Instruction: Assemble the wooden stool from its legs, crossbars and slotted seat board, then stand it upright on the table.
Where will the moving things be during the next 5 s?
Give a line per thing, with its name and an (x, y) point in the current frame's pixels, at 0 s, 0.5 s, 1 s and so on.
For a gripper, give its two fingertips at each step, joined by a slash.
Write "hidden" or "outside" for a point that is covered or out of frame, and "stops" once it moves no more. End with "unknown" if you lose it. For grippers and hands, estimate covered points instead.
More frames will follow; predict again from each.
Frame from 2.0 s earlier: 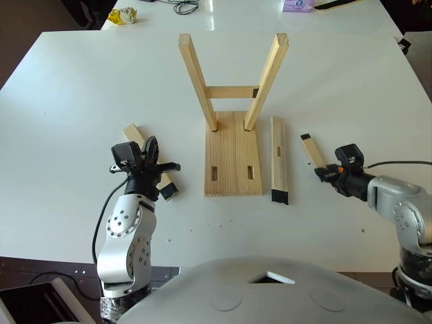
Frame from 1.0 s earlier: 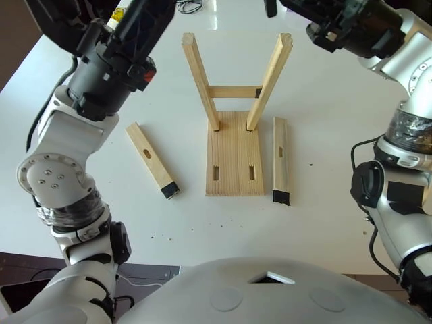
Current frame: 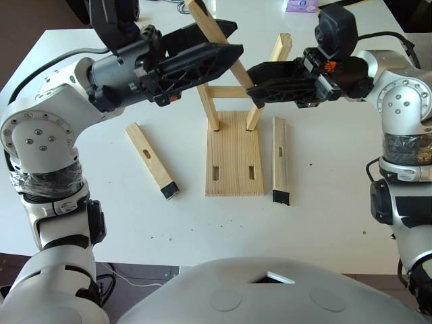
short wooden crossbar: (224, 49) (221, 60) (218, 72) (172, 105) (141, 128) (134, 137) (130, 140) (128, 146) (136, 147) (144, 146) (146, 143)
wooden stool leg: (152, 161) (152, 161) (152, 161) (152, 161) (152, 161) (152, 161) (151, 162) (149, 166) (157, 167) (161, 166) (161, 163)
left gripper: (237, 26)/(244, 49) (238, 32)/(241, 46) (229, 46)/(234, 58) (180, 87)/(185, 98) (147, 115)/(153, 125) (139, 123)/(145, 133) (136, 126)/(142, 137) (135, 133)/(141, 143) (140, 133)/(146, 142) (150, 134)/(155, 144) (155, 132)/(159, 143)
right gripper: (246, 72)/(246, 92) (244, 81)/(244, 101) (242, 76)/(246, 101) (255, 68)/(252, 97) (263, 64)/(256, 95) (263, 66)/(256, 96) (262, 66)/(256, 96) (259, 69)/(254, 99) (257, 70)/(251, 100) (253, 71)/(244, 100) (259, 72)/(244, 97)

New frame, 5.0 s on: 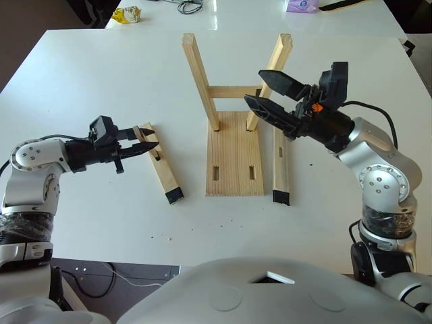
short wooden crossbar: (146, 143) (144, 140) (141, 137) (140, 138) (138, 139) (138, 140) (140, 141) (141, 135) (142, 135) (140, 136) (138, 137)
left gripper: (155, 132)/(159, 143) (151, 127)/(157, 139) (147, 122)/(155, 136) (138, 108)/(149, 123) (115, 82)/(133, 91) (109, 76)/(129, 76) (104, 76)/(126, 75) (83, 72)/(106, 70) (165, 164)/(185, 167) (170, 176)/(188, 175) (157, 169)/(172, 159)
right gripper: (259, 72)/(244, 97) (259, 71)/(246, 95) (260, 70)/(247, 93) (261, 78)/(248, 99) (258, 89)/(245, 109) (250, 88)/(238, 109) (250, 88)/(239, 108) (251, 89)/(239, 108) (265, 95)/(251, 110) stops

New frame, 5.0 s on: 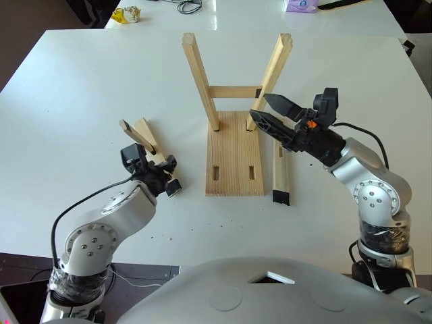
short wooden crossbar: (138, 137) (139, 136) (138, 136) (139, 132) (70, 56) hidden hidden (151, 14) (170, 27) (172, 32) (186, 39)
wooden stool leg: (157, 157) (157, 157) (157, 157) (154, 155) (100, 72) (139, 25) (199, 18) (237, 46) (250, 59) (252, 61) (255, 71)
left gripper: (157, 169)/(172, 159) (160, 173)/(173, 165) (159, 171)/(172, 164) (150, 169)/(164, 165) (104, 100)/(119, 94) (129, 35)/(152, 33) (182, 20)/(205, 29) (223, 59)/(239, 84) (228, 76)/(243, 102) (227, 79)/(240, 106) (213, 64)/(232, 85)
right gripper: (264, 95)/(250, 111) (257, 95)/(244, 110) (254, 91)/(240, 106) (250, 93)/(234, 103) (276, 45)/(257, 52) (271, 14)/(256, 20) (268, 0)/(257, 3) (272, 0)/(262, 1) (266, 0)/(256, 1) stops

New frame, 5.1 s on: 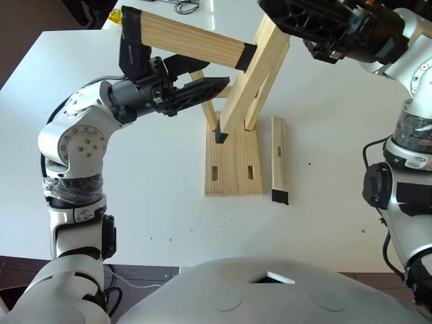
short wooden crossbar: (189, 40) (219, 65) (246, 130) (228, 139) (223, 147) (222, 146) (224, 148) (226, 151) (225, 149) (222, 144) (221, 142)
wooden stool leg: (256, 73) (283, 64) (292, 127) (279, 135) (273, 142) (270, 141) (271, 142) (271, 145) (271, 140) (265, 133) (264, 130)
slotted wooden seat board: (234, 154) (234, 154) (234, 154) (230, 154) (229, 154) (228, 152) (229, 150) (229, 149) (229, 147) (223, 144) (221, 144)
wooden stool leg: (199, 82) (199, 82) (199, 82) (200, 81) (199, 80) (197, 79) (197, 78) (196, 78) (191, 77) (180, 77) (177, 77)
wooden stool leg: (268, 82) (268, 82) (268, 82) (269, 83) (268, 83) (265, 81) (265, 79) (263, 78) (258, 74) (246, 70) (243, 69)
short wooden crossbar: (234, 92) (234, 92) (234, 92) (234, 92) (233, 92) (231, 90) (231, 88) (230, 88) (225, 86) (214, 82) (211, 82)
left gripper: (210, 61)/(229, 80) (177, 124)/(194, 135) (140, 88)/(146, 99) (140, 79)/(149, 88) (148, 78)/(157, 86) (151, 74)/(160, 83) (155, 71)/(164, 79) (166, 68)/(174, 76) (163, 68)/(173, 77) (148, 65)/(159, 73) (121, 62)/(133, 70)
right gripper: (269, 0)/(258, 1) (268, 22)/(269, 44) (276, 105)/(273, 124) (261, 113)/(259, 138) (255, 122)/(254, 147) (253, 123)/(252, 147) (254, 126)/(253, 149) (254, 131)/(255, 153) (253, 128)/(255, 150) (247, 122)/(250, 142) (272, 117)/(269, 144)

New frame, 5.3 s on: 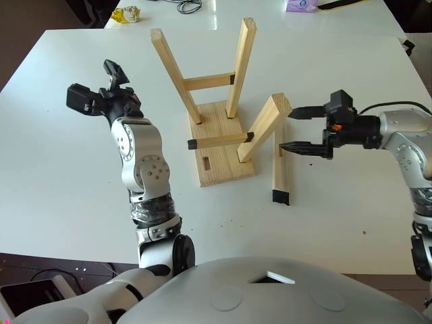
wooden stool leg: (279, 160) (279, 160) (279, 160) (281, 160) (284, 160) (287, 158) (293, 140) (345, 48) (297, 20) (251, 15) (232, 26)
left gripper: (105, 60)/(118, 67) (90, 81)/(103, 88) (79, 98)/(93, 104) (88, 97)/(102, 102) (90, 97)/(104, 102) (92, 96)/(107, 102) (94, 85)/(108, 90) (105, 23)/(115, 20) (147, 6)/(163, 4) (189, 0)/(211, 0) (215, 0)/(236, 0)
right gripper: (287, 114)/(279, 145) (287, 142)/(277, 155) (286, 164)/(274, 163) (287, 172)/(272, 171) (299, 175)/(283, 175) (307, 170)/(292, 173) (310, 151)/(295, 158) (344, 72)/(329, 70) (301, 28)/(288, 44) (265, 15)/(256, 47) (257, 38)/(257, 75)

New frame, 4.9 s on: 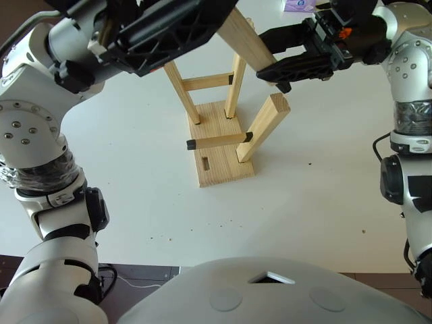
short wooden crossbar: (221, 141) (221, 141) (221, 141) (221, 141) (221, 141) (222, 143) (226, 145) (236, 143) (247, 140) (242, 140) (234, 135)
wooden stool leg: (263, 128) (263, 128) (263, 128) (263, 128) (263, 128) (265, 129) (269, 129) (277, 125) (286, 121) (282, 121) (275, 119)
wooden stool leg: (233, 26) (231, 29) (226, 25) (221, 26) (141, 51) (146, 96) (172, 135) (181, 144) (189, 155) (189, 153) (188, 143)
slotted wooden seat board: (220, 143) (220, 143) (220, 143) (220, 143) (220, 143) (221, 145) (223, 146) (227, 146) (231, 145) (229, 144) (226, 140)
wooden stool leg: (175, 77) (175, 77) (175, 77) (175, 77) (175, 77) (173, 79) (172, 82) (175, 84) (178, 86) (178, 83) (178, 77)
left gripper: (219, 0)/(242, 0) (196, 0)/(215, 0) (186, 0)/(206, 0) (178, 0)/(197, 0) (144, 24)/(157, 44) (159, 75)/(168, 98) (183, 118)/(190, 139) (190, 129)/(199, 148) (196, 139)/(208, 158) (198, 139)/(208, 157) (198, 130)/(207, 151)
right gripper: (257, 37)/(257, 74) (259, 40)/(259, 77) (257, 35)/(260, 70) (252, 33)/(263, 69) (325, 7)/(318, 16) (355, 0)/(337, 1) (364, 0)/(341, 0) (362, 0)/(338, 0) (361, 0)/(335, 0) (363, 0)/(336, 7) (359, 0)/(333, 22)

